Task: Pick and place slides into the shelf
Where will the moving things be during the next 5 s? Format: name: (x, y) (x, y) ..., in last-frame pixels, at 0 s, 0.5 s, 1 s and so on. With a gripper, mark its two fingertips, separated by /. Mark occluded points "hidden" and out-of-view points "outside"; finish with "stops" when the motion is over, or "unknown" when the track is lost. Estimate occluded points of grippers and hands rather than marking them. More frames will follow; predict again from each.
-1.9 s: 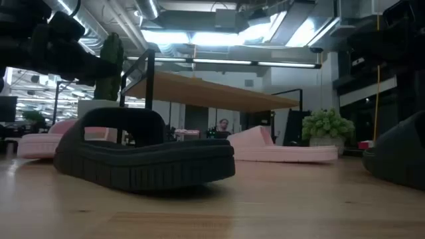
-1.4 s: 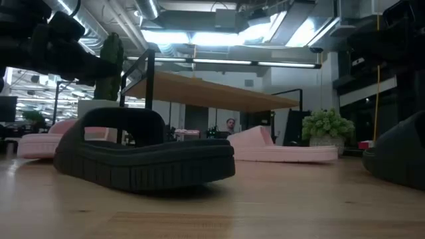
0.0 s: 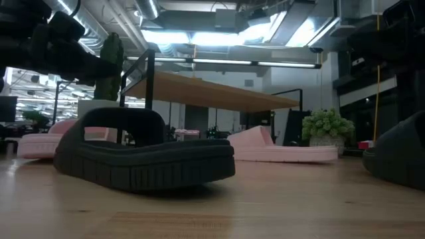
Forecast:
robot's left gripper: (120, 72)/(117, 69) (120, 72)/(117, 69) (120, 72)/(117, 69) (121, 72)/(118, 70) (118, 65)/(114, 61) (111, 65)/(111, 65) (109, 40)/(109, 40) (114, 38)/(114, 38) (115, 36)/(115, 36) (112, 38)/(112, 38) (103, 41)/(103, 41)
robot's right gripper: (351, 40)/(349, 42) (351, 40)/(349, 41) (351, 40)/(349, 41) (351, 40)/(349, 41) (351, 40)/(349, 42) (350, 43)/(350, 43) (351, 29)/(351, 29) (343, 27)/(343, 27) (314, 24)/(313, 25) (301, 56)/(300, 56) (300, 51)/(299, 51)

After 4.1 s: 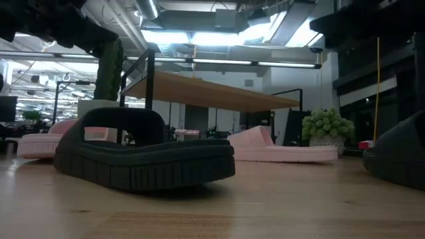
robot's left gripper: (114, 38)/(114, 38) (111, 39)/(111, 39) (101, 40)/(101, 40) (98, 38)/(98, 38) (98, 40)/(98, 40) (99, 40)/(99, 40) (99, 40)/(99, 40) (99, 40)/(99, 40) (98, 41)/(98, 41) (98, 41)/(98, 41) (98, 45)/(98, 45)
robot's right gripper: (311, 27)/(310, 27) (300, 57)/(300, 57) (299, 52)/(298, 52) (292, 37)/(292, 37) (287, 59)/(287, 59) (279, 72)/(279, 72) (280, 101)/(280, 101) (277, 117)/(273, 113) (271, 130)/(267, 123) (264, 138)/(261, 130) (259, 138)/(256, 130)

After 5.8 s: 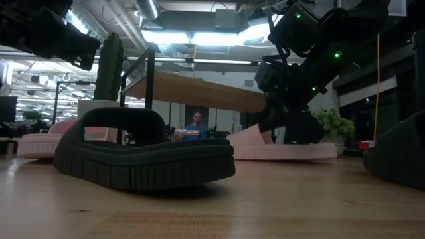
pink slide sandal: (278, 145) (278, 145) (277, 142) (280, 134) (298, 118) (322, 110) (326, 80) (301, 62) (279, 49) (266, 60) (263, 77)
robot's right gripper: (258, 135)/(257, 132) (258, 134)/(258, 134) (256, 127)/(255, 127) (260, 119)/(260, 119) (278, 99)/(278, 99) (296, 99)/(295, 99) (303, 58)/(302, 58) (282, 26)/(282, 26) (264, 33)/(264, 33) (257, 46)/(257, 46) (253, 66)/(253, 66)

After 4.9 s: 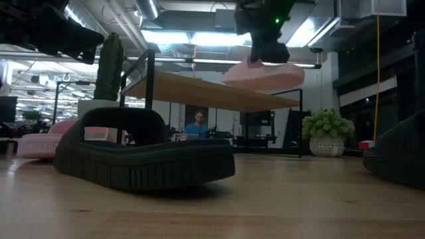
pink slide sandal: (263, 76) (265, 81) (265, 84) (264, 87) (264, 89) stops
robot's right gripper: (252, 63)/(252, 63) (254, 72)/(253, 71) (252, 74)/(252, 74) (252, 77)/(252, 77) (251, 78)/(251, 78) (251, 83)/(250, 83) (250, 86)/(249, 84) (251, 88)/(249, 83) (253, 86)/(249, 78) (253, 70)/(250, 63) (261, 37)/(261, 37)

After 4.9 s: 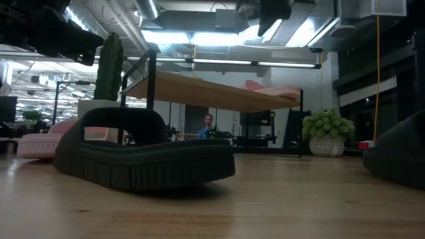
robot's left gripper: (101, 42)/(101, 42) (101, 42)/(101, 42) (83, 30)/(83, 30) (102, 34)/(102, 34) (97, 55)/(97, 55) (74, 54)/(74, 54) (67, 95)/(67, 95) (73, 100)/(73, 100) (76, 99)/(75, 101) (66, 110)/(62, 116) (75, 111)/(72, 116)
robot's right gripper: (259, 37)/(259, 37) (274, 49)/(274, 49) (275, 38)/(275, 38) (286, 56)/(285, 56) (292, 63)/(292, 63) (292, 64)/(292, 65) (295, 78)/(295, 78) (296, 80)/(295, 80) (296, 80)/(295, 80) (296, 88)/(296, 88) (295, 86)/(295, 87)

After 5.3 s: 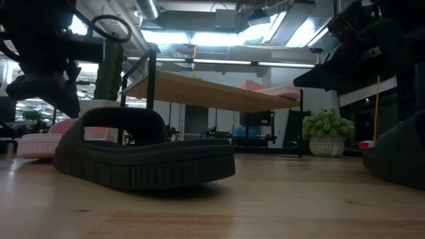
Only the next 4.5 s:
robot's left gripper: (77, 112)/(76, 117) (83, 116)/(81, 120) (83, 116)/(81, 120) (83, 112)/(82, 117) (79, 119)/(77, 124) (74, 120)/(72, 125) (73, 112)/(71, 117) (74, 113)/(72, 119) (70, 118)/(69, 124) (74, 121)/(73, 126)

